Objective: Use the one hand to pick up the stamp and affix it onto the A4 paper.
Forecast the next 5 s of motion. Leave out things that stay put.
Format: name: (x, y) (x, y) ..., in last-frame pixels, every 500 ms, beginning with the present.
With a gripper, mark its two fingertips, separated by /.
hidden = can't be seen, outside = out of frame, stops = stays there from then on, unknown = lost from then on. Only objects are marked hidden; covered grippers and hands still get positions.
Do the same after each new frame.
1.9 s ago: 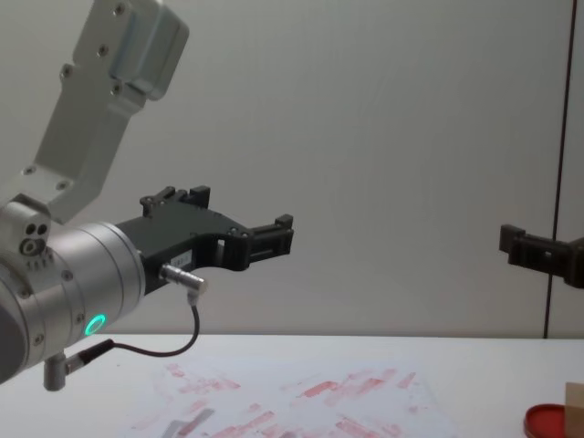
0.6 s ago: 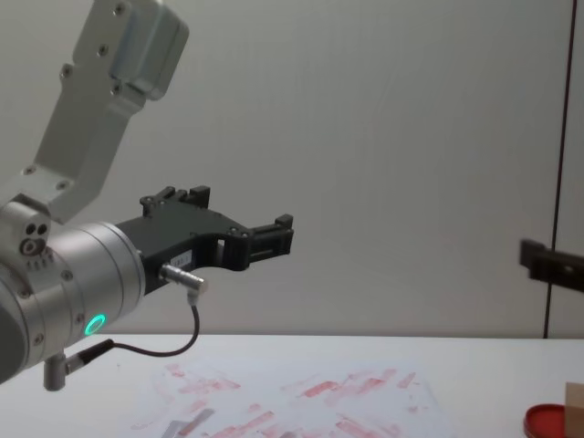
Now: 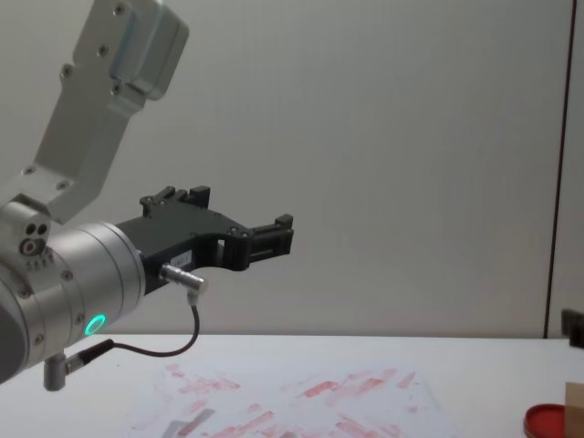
wooden block stamp: (579, 411) (579, 411) (579, 411) (579, 411) (574, 409) (568, 406) (540, 369) (513, 332) (474, 308) (402, 340) (373, 392)
round red ink pad: (557, 425) (557, 425) (557, 425) (557, 425) (565, 425) (575, 425) (572, 423) (569, 420) (567, 418) (567, 418) hidden
robot's right gripper: (561, 324)/outside (539, 370)/outside (525, 399)/outside (521, 416)/outside (532, 421)/outside (548, 421)/(574, 417) (552, 416)/(570, 413) (524, 350)/(542, 347) (453, 313)/(469, 310) (375, 359)/(390, 354) outside

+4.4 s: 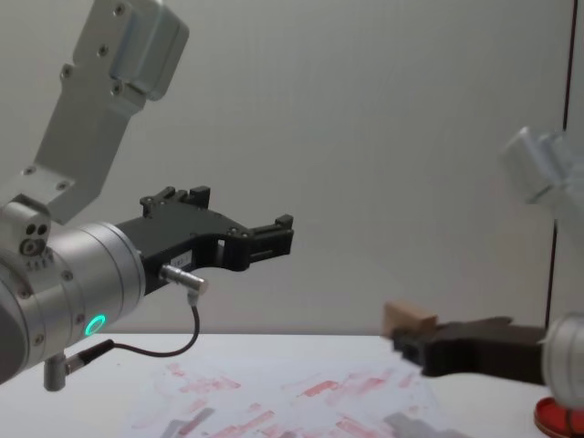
wooden block stamp: (410, 327) (381, 378) (352, 429) (341, 406) (361, 304) (458, 289) (535, 325) (579, 358) (582, 379) (579, 373) (576, 385)
white paper with red marks: (288, 408) (286, 411) (284, 415) (274, 405) stops
robot's right gripper: (393, 340)/(408, 335) (346, 427)/(361, 421) outside (325, 436)/(339, 431) (343, 307)/(358, 304) (444, 301)/(460, 299) (548, 341)/(564, 337) (580, 378)/outside outside (574, 386)/outside (565, 388)/outside

